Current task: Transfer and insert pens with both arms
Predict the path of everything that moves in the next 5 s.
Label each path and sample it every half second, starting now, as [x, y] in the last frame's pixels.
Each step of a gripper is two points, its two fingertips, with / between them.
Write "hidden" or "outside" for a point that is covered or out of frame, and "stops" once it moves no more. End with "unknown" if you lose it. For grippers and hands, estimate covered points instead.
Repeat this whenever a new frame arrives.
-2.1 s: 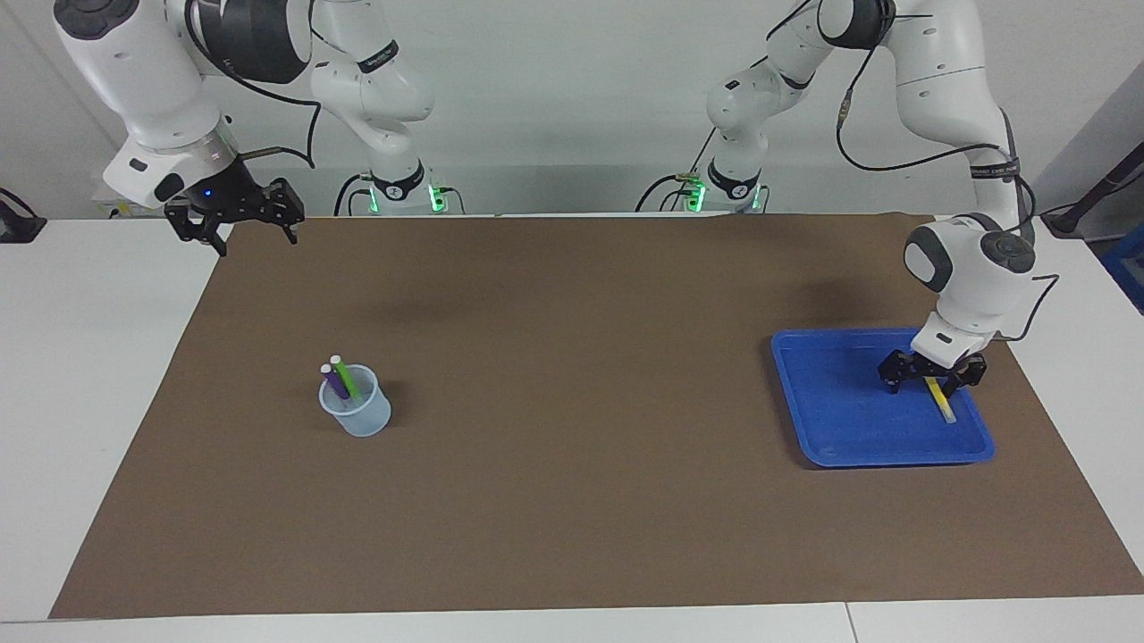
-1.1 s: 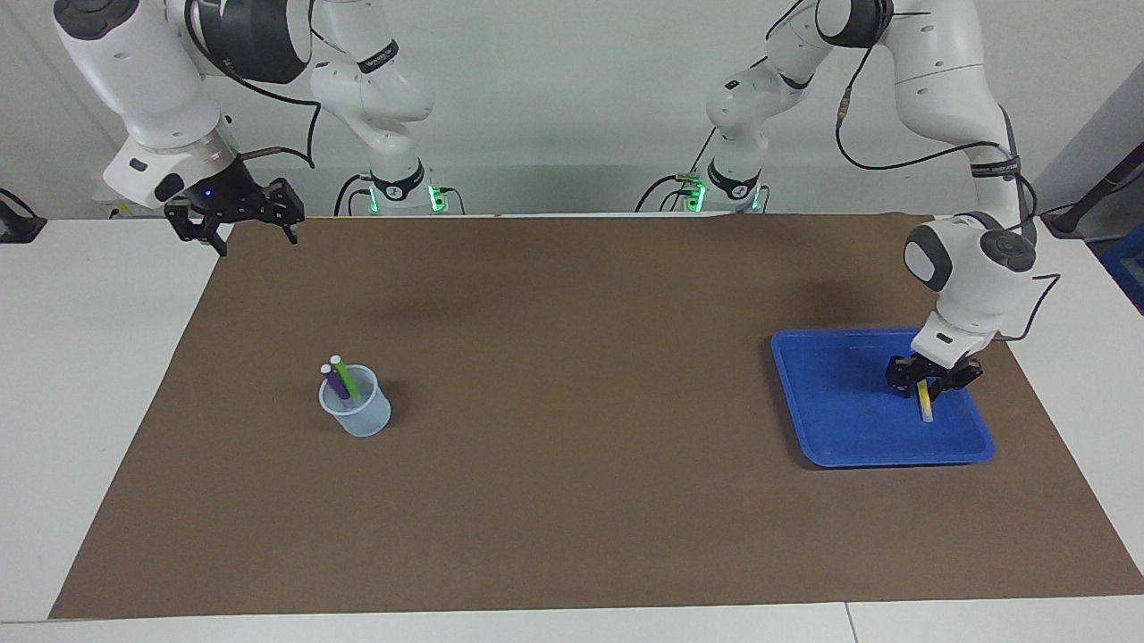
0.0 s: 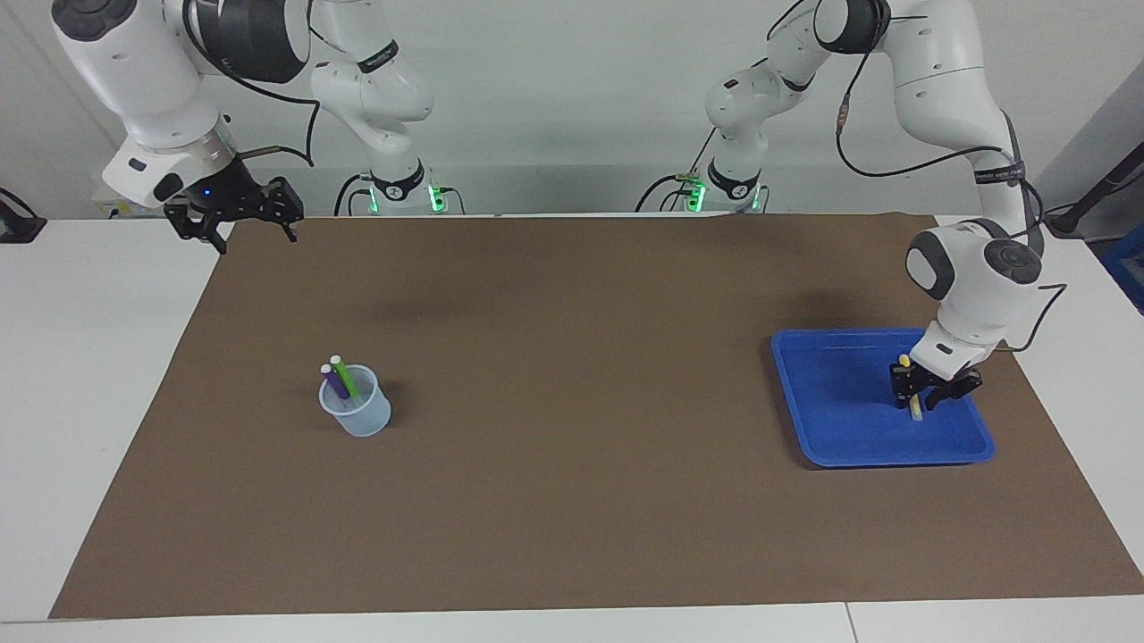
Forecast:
yellow pen: [912, 388] [906, 388] [908, 386] [867, 374] [799, 359] [705, 343] [606, 319] [516, 292] [476, 282] stops
robot's left gripper: [906, 406]/[928, 407] [906, 407]/[920, 408] [909, 406]/[918, 406] [904, 405]/[913, 404] [826, 393]/[831, 388] [727, 362]/[728, 354] [614, 343]/[614, 335] [520, 306]/[520, 299] [498, 299]/[498, 292] [496, 304]/[496, 297] [489, 299]/[488, 293]
robot's right gripper: [226, 248]/[291, 237] [227, 250]/[293, 239] [227, 250]/[293, 239] [228, 250]/[293, 239] [232, 250]/[296, 238] [268, 256]/[325, 239] [367, 258]/[411, 232] [437, 267]/[482, 239] [435, 272]/[479, 246] [439, 272]/[469, 255] [436, 274]/[464, 257]

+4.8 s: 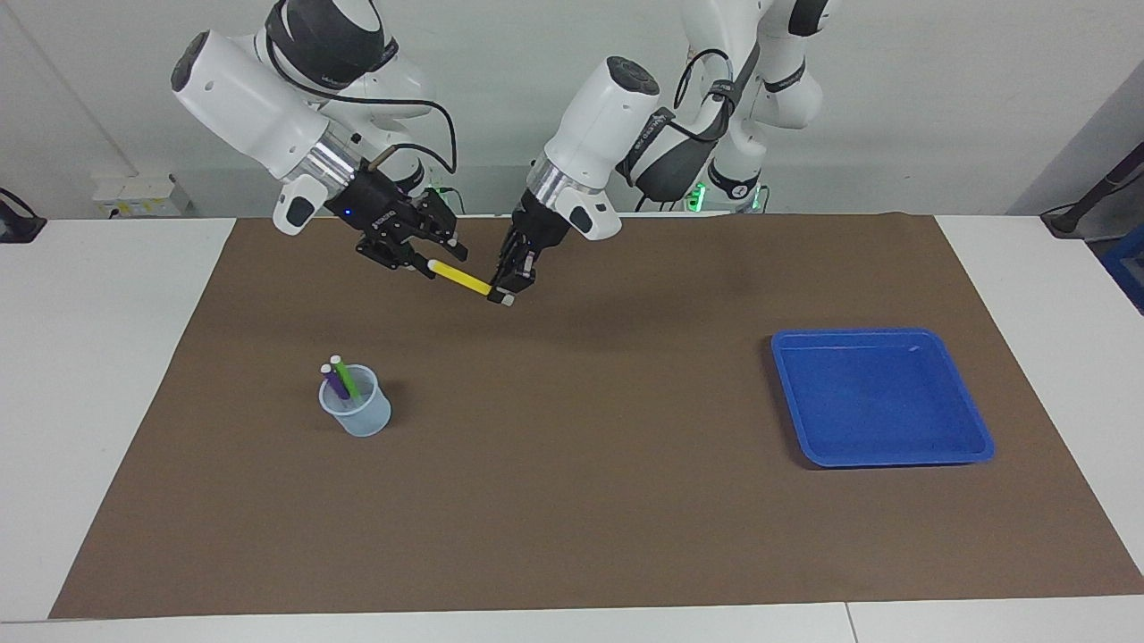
yellow pen: [470, 282] [467, 282] [467, 282] [466, 282] [447, 290] [397, 302] [350, 331] [344, 368] [353, 390] [356, 398] [356, 399]
robot's left gripper: [492, 301]/[492, 294] [489, 300]/[488, 293] [488, 300]/[488, 294] [487, 301]/[487, 295] [500, 316]/[498, 294] [561, 344]/[556, 315] [686, 350]/[688, 320] [787, 319]/[796, 295] [794, 283]/[822, 269] [788, 253]/[835, 238] [792, 252]/[844, 244]
robot's right gripper: [436, 274]/[464, 257] [436, 277]/[464, 262] [442, 277]/[457, 268] [444, 276]/[454, 270] [433, 280]/[443, 275] [378, 293]/[390, 289] [321, 316]/[335, 312] [318, 351]/[332, 348] [327, 369]/[340, 366] [299, 365]/[356, 355] [257, 289]/[324, 279]

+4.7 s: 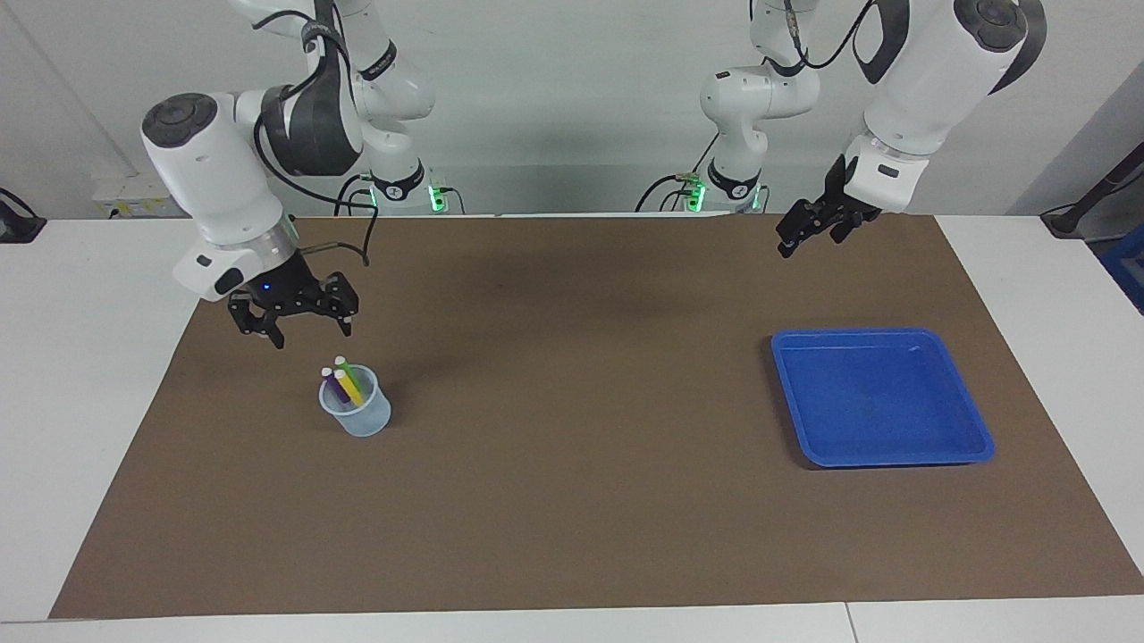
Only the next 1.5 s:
robot's right gripper: [284, 343]/[346, 332] [250, 272]/[318, 262] [254, 265]/[321, 255] [267, 255]/[332, 250]

